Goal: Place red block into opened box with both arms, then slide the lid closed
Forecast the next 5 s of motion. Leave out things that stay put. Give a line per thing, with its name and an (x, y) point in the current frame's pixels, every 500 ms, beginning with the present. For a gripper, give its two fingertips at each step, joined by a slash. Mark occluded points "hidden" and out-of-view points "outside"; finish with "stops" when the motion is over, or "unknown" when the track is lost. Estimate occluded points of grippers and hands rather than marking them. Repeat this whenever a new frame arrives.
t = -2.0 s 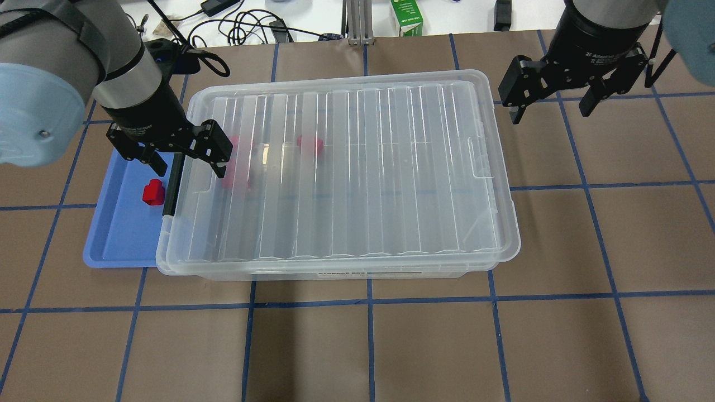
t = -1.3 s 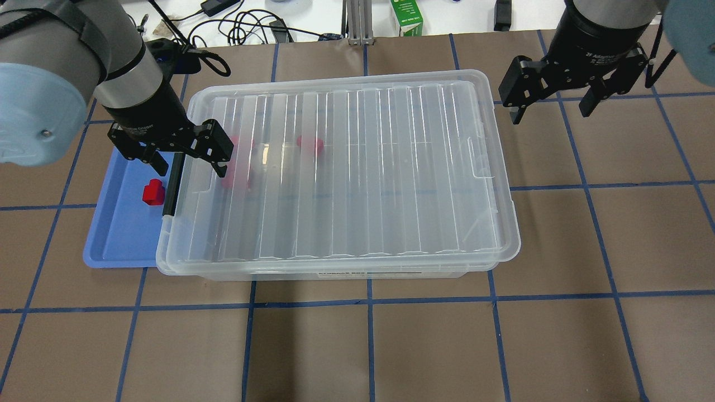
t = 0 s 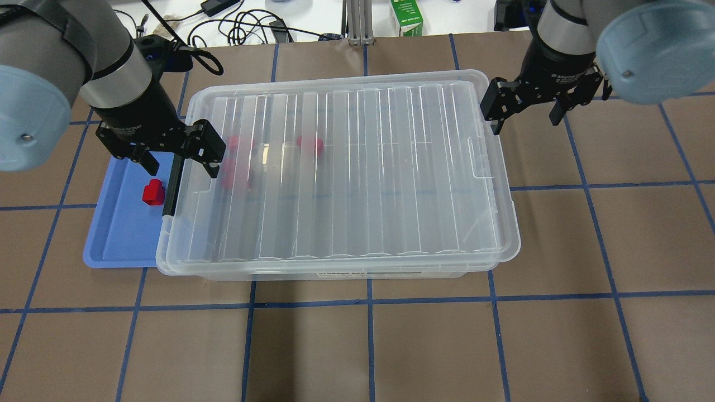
red block: (153, 192) (153, 192) (153, 192) (153, 192) (153, 192) (153, 192) (153, 192) (153, 192) (153, 192) (150, 191) (140, 178)
clear plastic lid: (340, 171) (340, 171) (345, 170) (362, 169) (379, 168) (402, 167) (426, 167) (443, 166) (460, 167) (467, 168) (467, 168)
robot's left gripper: (159, 171)/(214, 173) (159, 171)/(214, 173) (157, 171)/(213, 173) (129, 172)/(184, 170) (72, 171)/(124, 168) (59, 165)/(105, 164) (76, 163)/(118, 163) (104, 178)/(142, 177) (124, 193)/(160, 192) (136, 199)/(162, 198) (139, 188)/(153, 188)
robot's right gripper: (498, 129)/(552, 121) (484, 143)/(532, 136) (485, 139)/(531, 132) (493, 141)/(539, 134) (521, 137)/(566, 129) (547, 136)/(593, 126) (569, 135)/(615, 124) (592, 137)/(637, 125) (611, 140)/(657, 127) (614, 139)/(660, 126) (622, 120)/(673, 113)

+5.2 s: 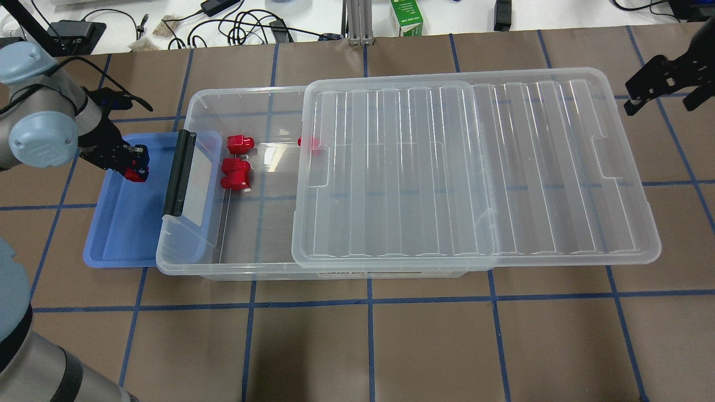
red block: (135, 170) (103, 132) (142, 142) (190, 159) (234, 175) (244, 183) (254, 190) (259, 194) (261, 196) stops
robot's left gripper: (131, 177)/(145, 177) (97, 139)/(113, 139) (127, 120)/(144, 122) (198, 151)/(215, 152) (235, 178)/(251, 179) (247, 193)/(262, 193) (253, 198)/(267, 199) (251, 201)/(271, 201) (236, 189)/(274, 190) (218, 157)/(260, 158) (180, 133)/(231, 134)
robot's right gripper: (630, 110)/(685, 106) (652, 102)/outside (576, 97)/(639, 98) (517, 92)/(578, 93) (516, 91)/(577, 92) (523, 93)/(584, 91) (523, 93)/(584, 91) (523, 92)/(585, 91) (524, 92)/(585, 90) (534, 84)/(597, 82) (604, 82)/(668, 76)

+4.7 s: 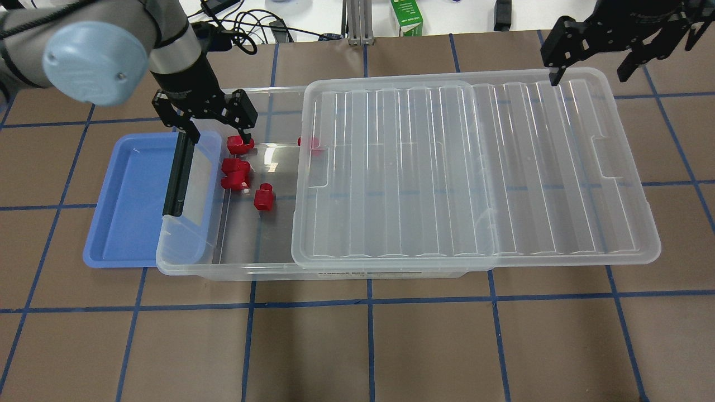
clear plastic lid: (467, 168) (467, 168) (467, 168) (467, 168) (456, 168) (420, 168) (377, 170) (351, 171) (342, 171) stops
robot's left gripper: (199, 140)/(246, 141) (169, 136)/(223, 137) (159, 148)/(215, 148) (157, 152)/(213, 152) (155, 152)/(210, 152) (156, 152)/(211, 153) stops
robot's right gripper: (556, 81)/(619, 77) (662, 89)/outside (695, 133)/outside (655, 167)/(707, 166) (632, 167)/(681, 166) (588, 160)/(636, 160) (544, 152)/(592, 153) (518, 153)/(566, 152) (511, 141)/(558, 138) (532, 111)/(587, 107) (534, 112)/(598, 112)

